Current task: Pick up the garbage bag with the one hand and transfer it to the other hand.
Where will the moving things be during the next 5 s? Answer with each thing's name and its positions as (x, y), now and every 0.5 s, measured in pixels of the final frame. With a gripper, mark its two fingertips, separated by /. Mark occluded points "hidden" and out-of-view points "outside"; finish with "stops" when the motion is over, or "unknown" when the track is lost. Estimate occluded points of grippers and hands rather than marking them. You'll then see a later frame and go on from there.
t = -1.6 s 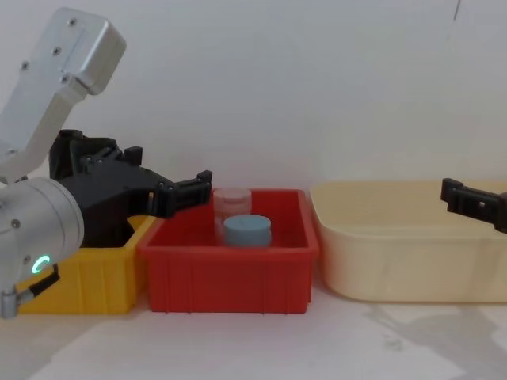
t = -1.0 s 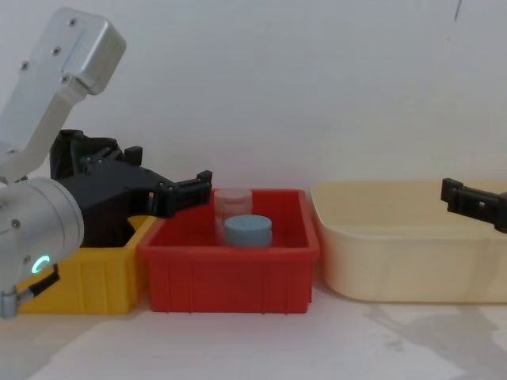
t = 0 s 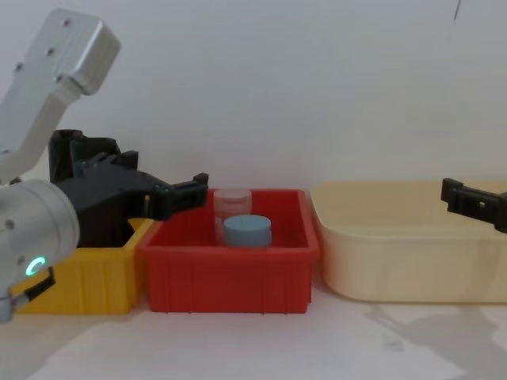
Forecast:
black garbage bag roll: (103, 210) (103, 210) (103, 210) (103, 210) (103, 210) (103, 210) (107, 191) (116, 143) (169, 104) (225, 73) (283, 73)
robot's left gripper: (140, 157)/(206, 182) (73, 181)/(142, 198) (55, 185)/(121, 199) (73, 173)/(135, 188) (80, 162)/(140, 179) (89, 162)/(136, 176) (98, 160)/(130, 170) (114, 94)/(142, 104) (151, 27)/(178, 34) (229, 29)/(254, 32) (284, 28)/(310, 31)
robot's right gripper: (445, 185)/outside (445, 185)/outside (445, 185)/outside (445, 185)/outside (445, 185)/outside (445, 185)/outside (445, 185)/outside (445, 185)/outside (436, 179)/(505, 167) (371, 150)/(434, 135) (291, 119)/(350, 103)

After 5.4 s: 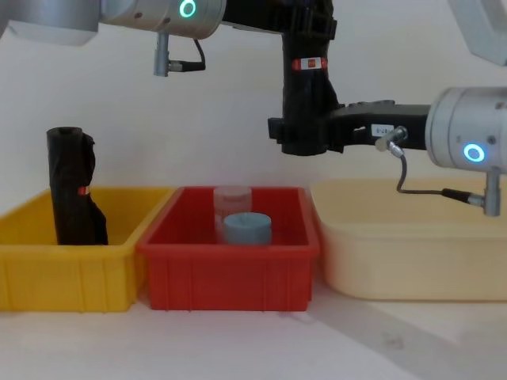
black garbage bag roll: (307, 72) (314, 68) (324, 68) (328, 70) (323, 68) (321, 67) (324, 75) (360, 74) (424, 76) (449, 129) (475, 183)
robot's left gripper: (309, 24)/(335, 28) (314, 17)/(341, 21) (329, 14)/(355, 17) (337, 18)/(364, 22) (339, 20)/(366, 24) (340, 21)/(367, 25) (330, 20)/(377, 27) (290, 12)/(350, 21) outside outside outside
robot's right gripper: (270, 125)/(326, 109) (282, 138)/(336, 119) (279, 137)/(333, 118) (267, 118)/(322, 106) (269, 105)/(308, 100) (270, 102)/(303, 98) (280, 101)/(313, 97) (326, 85)/(359, 80) (392, 82)/(427, 78) (426, 96)/(479, 88) (434, 102)/(496, 92)

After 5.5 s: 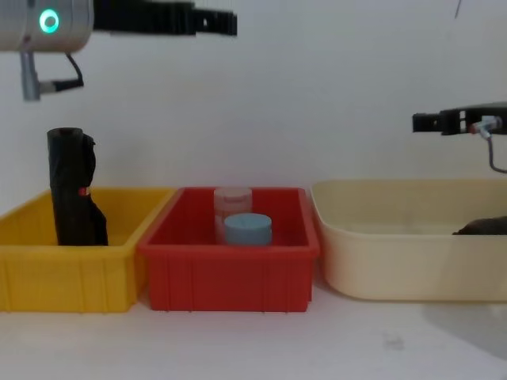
robot's left gripper: (176, 25)/(236, 28) (175, 65)/(234, 69) (174, 75)/(233, 80) (174, 79)/(233, 83) stops
robot's right gripper: (416, 118)/(476, 108) (373, 147)/(430, 132) (323, 160)/(376, 139) (280, 188)/(332, 165) (253, 208)/(307, 189) (238, 218)/(294, 201) (227, 222)/(284, 206) (219, 220)/(277, 206) (216, 226)/(274, 212) (216, 230)/(267, 218) (225, 219)/(262, 212)

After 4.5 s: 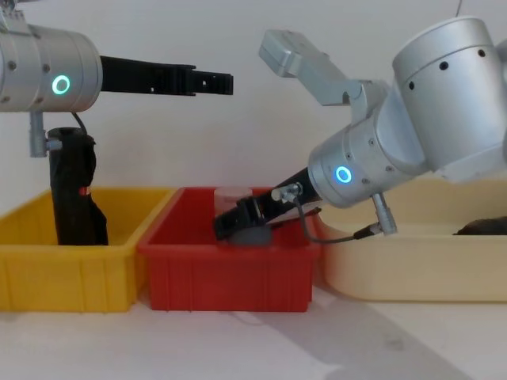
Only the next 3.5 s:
blue-lidded toothpick jar: (247, 251) (253, 246) (280, 175) (351, 114) (417, 220) (434, 222) (423, 222) (423, 222)
robot's right gripper: (216, 230)/(267, 218) (225, 219)/(262, 212) (256, 141)/(294, 139) (328, 73)/(365, 75) (403, 85)/(451, 91) (399, 105)/(457, 109) (354, 132)/(410, 129) (298, 162)/(353, 151)

